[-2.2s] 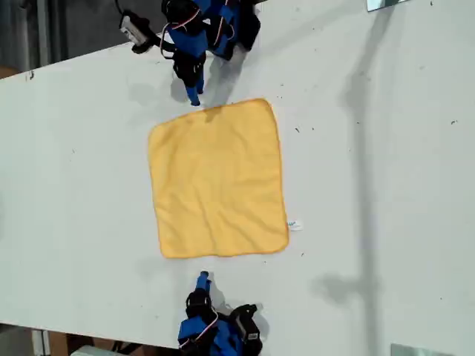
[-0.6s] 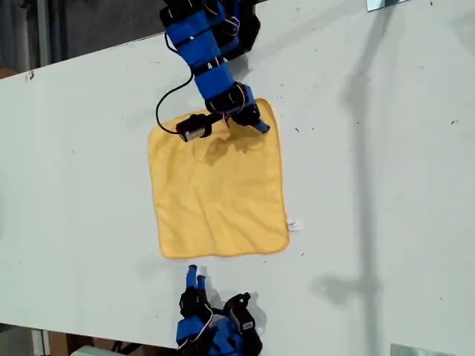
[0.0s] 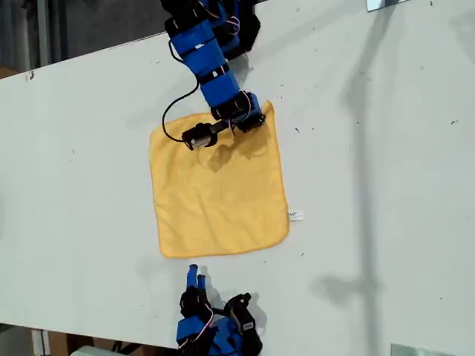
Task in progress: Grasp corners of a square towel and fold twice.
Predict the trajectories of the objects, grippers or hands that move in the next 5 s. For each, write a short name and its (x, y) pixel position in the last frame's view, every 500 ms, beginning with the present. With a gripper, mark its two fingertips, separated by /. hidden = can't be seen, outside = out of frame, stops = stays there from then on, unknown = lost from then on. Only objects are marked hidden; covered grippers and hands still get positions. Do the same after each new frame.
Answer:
yellow square towel: (219, 182) (217, 181) (217, 181) (217, 181) (217, 181) (214, 182) (207, 185) (201, 187) (190, 189) (176, 191) (171, 190)
robot's left gripper: (202, 273)/(198, 266) (230, 272)/(228, 266) (259, 259)/(257, 247) (276, 249)/(269, 234) (293, 241)/(287, 228) (290, 239)/(289, 237) (272, 249)/(272, 249) (247, 244)/(247, 244) (179, 249)/(179, 249) (136, 249)/(136, 249) (135, 251)/(135, 251)
robot's right gripper: (254, 107)/(254, 107) (246, 114)/(246, 115) (246, 115)/(246, 115) (246, 115)/(246, 115) (247, 115)/(247, 115) (247, 115)/(247, 115) (249, 114)/(249, 114) (234, 118)/(234, 118) (166, 131)/(166, 131) (139, 135)/(139, 135) (136, 131)/(136, 131)

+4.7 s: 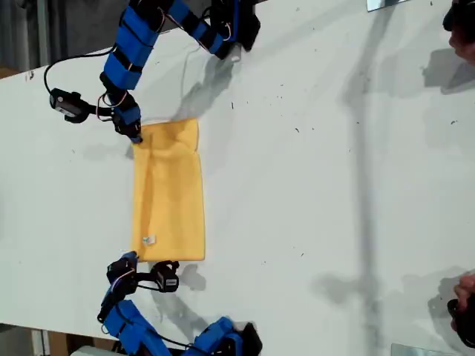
yellow square towel: (169, 191) (172, 189) (174, 189) (177, 189) (179, 189) (179, 189) (179, 189) (179, 186) (177, 174) (173, 166) (171, 179)
robot's left gripper: (130, 252)/(130, 252) (145, 252)/(145, 252) (167, 251)/(167, 251) (175, 251)/(175, 251) (192, 252)/(190, 243) (191, 270)/(189, 263) (205, 265)/(202, 257) (205, 265)/(202, 258) (206, 269)/(201, 262) (203, 270)/(197, 264) (203, 271)/(197, 264)
robot's right gripper: (135, 135)/(135, 135) (141, 127)/(141, 127) (172, 125)/(172, 125) (184, 121)/(184, 122) (185, 121)/(185, 139) (180, 119)/(179, 138) (174, 108)/(172, 130) (178, 114)/(178, 130) (177, 101)/(177, 102) (157, 101)/(157, 101) (150, 156)/(150, 157)

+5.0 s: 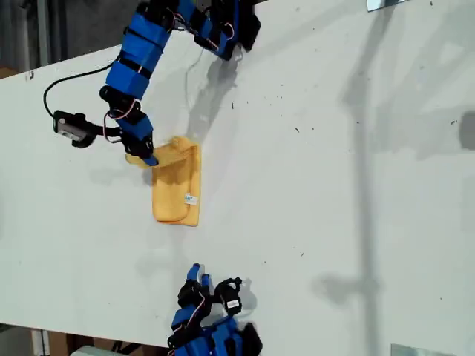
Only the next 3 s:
yellow square towel: (171, 179) (174, 185) (175, 187) stops
robot's left gripper: (203, 271)/(197, 264) (203, 271)/(197, 264) (203, 271)/(197, 264) (204, 272)/(198, 266) (200, 276)/(194, 271) (210, 276)/(205, 268) (213, 274)/(212, 268)
robot's right gripper: (150, 156)/(150, 157) (157, 189)/(157, 190) (159, 195)/(163, 212) (155, 153)/(155, 173) (205, 95)/(198, 112) (209, 89)/(200, 102) (212, 89)/(205, 100)

